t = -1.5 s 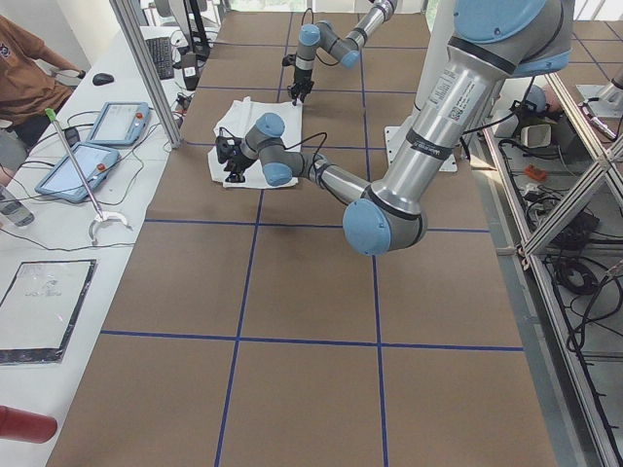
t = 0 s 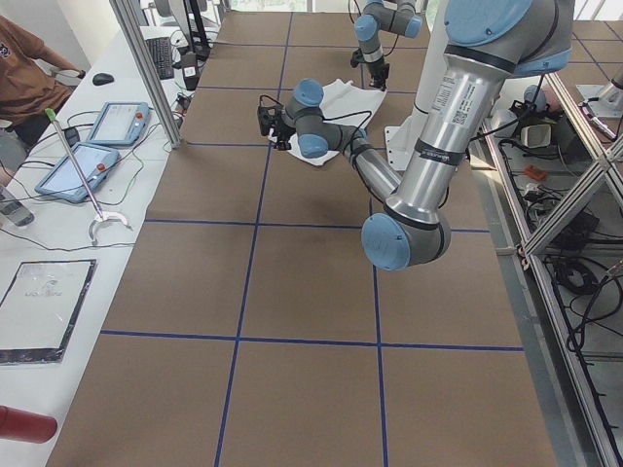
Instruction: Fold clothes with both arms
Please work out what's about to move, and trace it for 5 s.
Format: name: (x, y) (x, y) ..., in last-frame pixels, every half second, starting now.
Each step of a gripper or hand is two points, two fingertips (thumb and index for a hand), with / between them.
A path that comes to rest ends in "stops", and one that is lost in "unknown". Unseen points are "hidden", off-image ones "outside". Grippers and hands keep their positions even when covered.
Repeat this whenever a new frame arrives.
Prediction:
white shirt: (328, 120) (328, 120) (329, 120) (329, 120) (328, 121) (321, 125) (302, 135) (287, 143) stops
human hand on the left: (10, 123)/(5, 126) outside outside outside outside outside (46, 116)/(47, 126) (45, 126)/(42, 135) stops
robot's left gripper: (277, 147)/(275, 137) (320, 149)/(314, 137) (338, 161)/(331, 148) (336, 160)/(329, 148) (327, 163)/(322, 154) (300, 161)/(299, 161) (245, 157)/(245, 156) (224, 154)/(223, 149) (244, 147)/(243, 136) (266, 144)/(265, 132) (269, 147)/(268, 134)
robot's right gripper: (384, 91)/(385, 90) (377, 94)/(383, 85) (327, 92)/(339, 81) (307, 88)/(319, 79) (303, 88)/(315, 79) (304, 88)/(315, 79) (304, 89)/(316, 80) (307, 92)/(318, 83) (329, 112)/(333, 100) (340, 125)/(335, 111) (340, 129)/(332, 114)

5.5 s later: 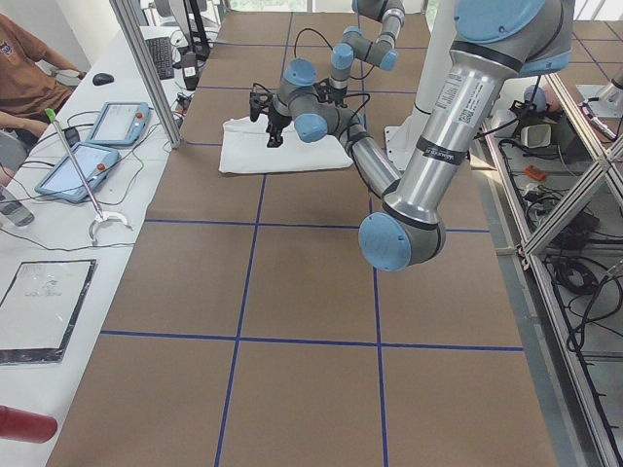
robot's left gripper: (269, 146)/(268, 133) (270, 144)/(269, 130) (270, 143)/(269, 129) (270, 142)/(269, 128) (270, 140)/(270, 126) (270, 140)/(270, 126) (271, 140)/(270, 126) (280, 139)/(278, 124) (316, 136)/(310, 123) (343, 152)/(336, 141) (362, 165)/(354, 155)
robot's right gripper: (340, 119)/(331, 104) (340, 110)/(333, 95) (333, 118)/(337, 106) (329, 120)/(340, 112) (329, 119)/(343, 114) (331, 120)/(342, 115) (336, 119)/(338, 119) (339, 117)/(339, 117) (345, 116)/(346, 116) stops

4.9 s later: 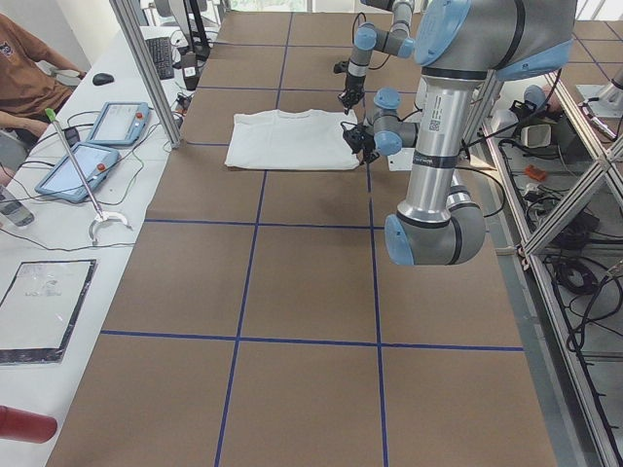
white shirt: (293, 141) (293, 141) (293, 141) (295, 140) (301, 137) (307, 135) (310, 131) (307, 129) (299, 130) (291, 131) (287, 132)
robot's left gripper: (361, 164)/(353, 153) (362, 168)/(354, 158) (359, 167)/(352, 158) (357, 169)/(352, 161) (354, 163)/(354, 163) (359, 146)/(359, 146) (365, 121)/(365, 121) (327, 113)/(327, 113) (292, 120)/(292, 120) (272, 133)/(271, 133) (246, 149)/(244, 139)
robot's right gripper: (347, 114)/(347, 114) (347, 114)/(348, 114) (347, 114)/(348, 114) (347, 114)/(348, 114) (347, 114)/(348, 114) (360, 109)/(360, 109) (364, 94)/(365, 93) (333, 86)/(334, 86) (298, 89)/(299, 89) (275, 99)/(276, 99) (243, 92)/(249, 89)

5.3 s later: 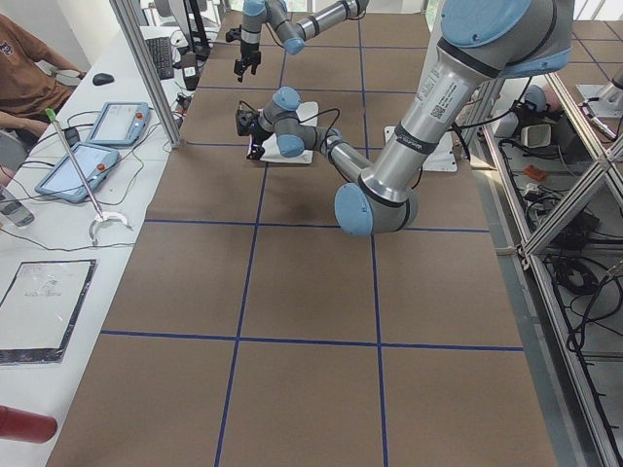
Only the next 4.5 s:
human hand on the left: (46, 126)/(43, 135) (46, 126)/(43, 135) (46, 126)/(43, 135) (46, 127)/(43, 135) (45, 128)/(42, 136) (46, 126)/(43, 133) (49, 118)/(49, 125) stops
robot's left gripper: (249, 158)/(246, 137) (261, 171)/(266, 150) (269, 201)/(282, 181) (276, 248)/(293, 222) (272, 286)/(290, 259) (265, 299)/(283, 271) (263, 313)/(279, 284) (263, 322)/(278, 291) stops
robot's right gripper: (242, 83)/(253, 76) (257, 56)/(265, 49) (275, 29)/(279, 22) (287, 9)/outside (296, 2)/outside (303, 4)/outside (305, 8)/outside (305, 10)/(305, 1) stops

